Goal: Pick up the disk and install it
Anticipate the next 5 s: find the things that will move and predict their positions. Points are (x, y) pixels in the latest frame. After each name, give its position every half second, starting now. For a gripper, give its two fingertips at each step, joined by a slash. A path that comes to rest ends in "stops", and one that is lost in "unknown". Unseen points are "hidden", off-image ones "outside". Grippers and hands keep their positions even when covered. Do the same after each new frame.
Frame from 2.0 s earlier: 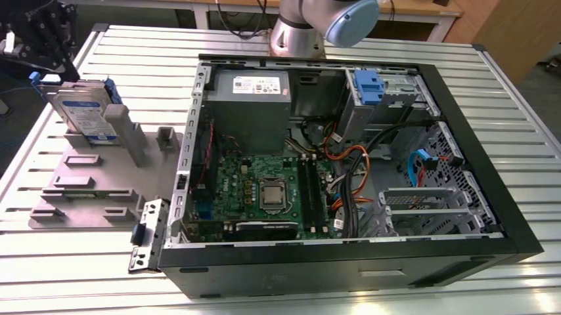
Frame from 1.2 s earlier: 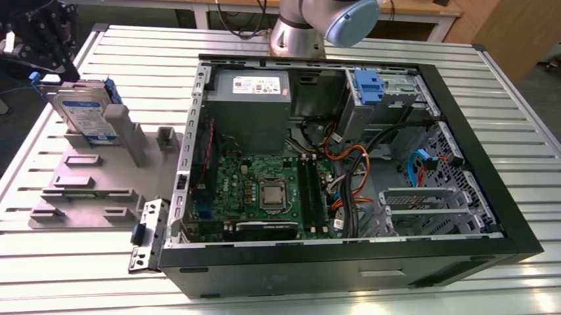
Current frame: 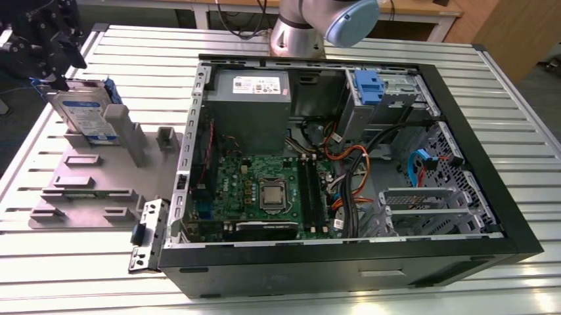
gripper: (89, 86)/(76, 104) (89, 85)/(75, 106) (89, 86)/(76, 107) (88, 88)/(78, 109) (88, 89)/(79, 110) (89, 92)/(81, 113) (90, 95)/(83, 116) (92, 97)/(85, 118) stops

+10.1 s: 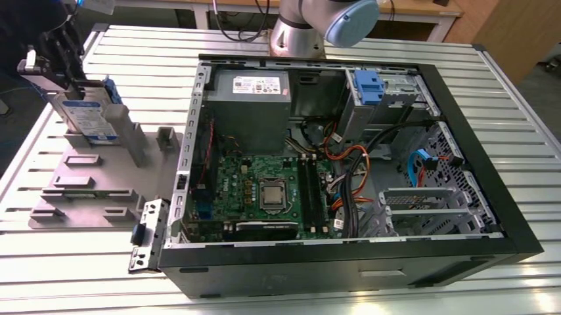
gripper: (92, 102)/(88, 114) (92, 102)/(87, 114) (92, 102)/(87, 115) (92, 103)/(87, 114) (92, 103)/(88, 114) (92, 103)/(88, 114) (92, 102)/(87, 113) (91, 102)/(87, 112) (91, 102)/(87, 112) (90, 100)/(86, 110) (86, 94)/(82, 104)

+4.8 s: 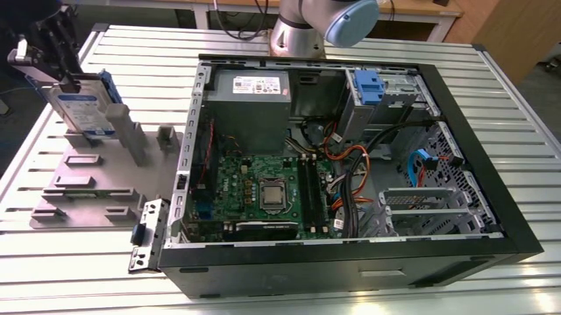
hard disk in blue caddy: (82, 104) (78, 98) (75, 93) (73, 90) stops
gripper: (88, 96)/(83, 107) (84, 89)/(79, 100) (80, 82)/(74, 93) (78, 80)/(73, 90) stops

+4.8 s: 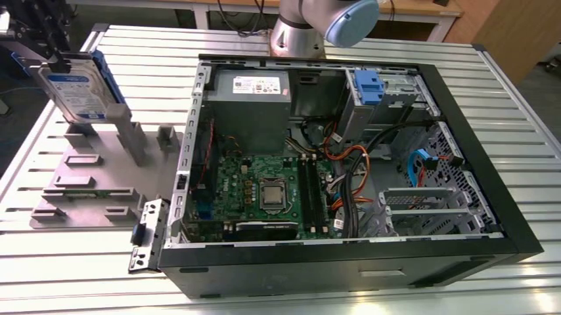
hard disk in blue caddy: (73, 87) (72, 85) (71, 83) (70, 82) (69, 80) (69, 79) (68, 77) (67, 76) (67, 74) (64, 70) (61, 64)
gripper: (79, 77)/(74, 88) (79, 77)/(74, 88) (78, 74)/(73, 85) (76, 71)/(71, 82) (75, 70)/(70, 81) (75, 69)/(70, 80) (75, 69)/(69, 80) (73, 67)/(68, 78) (71, 64)/(66, 75) (68, 58)/(62, 69) (65, 53)/(59, 64)

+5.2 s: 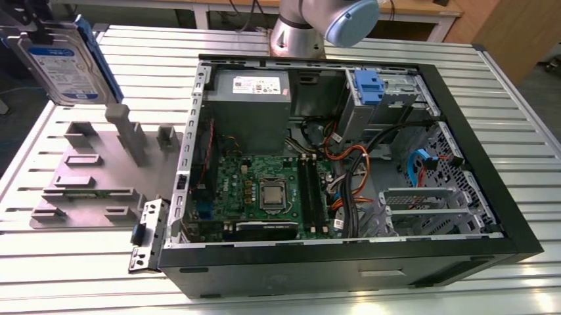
hard disk in blue caddy: (60, 62) (57, 57) (55, 53) (54, 52) (53, 50) (52, 49) (50, 45) (47, 41) (46, 39) stops
gripper: (63, 51)/(57, 62) (60, 44)/(53, 55) (56, 38)/(50, 50) (55, 36)/(48, 48) (55, 36)/(48, 47) (54, 36)/(48, 47) (52, 31)/(45, 42) (48, 25)/(41, 36) stops

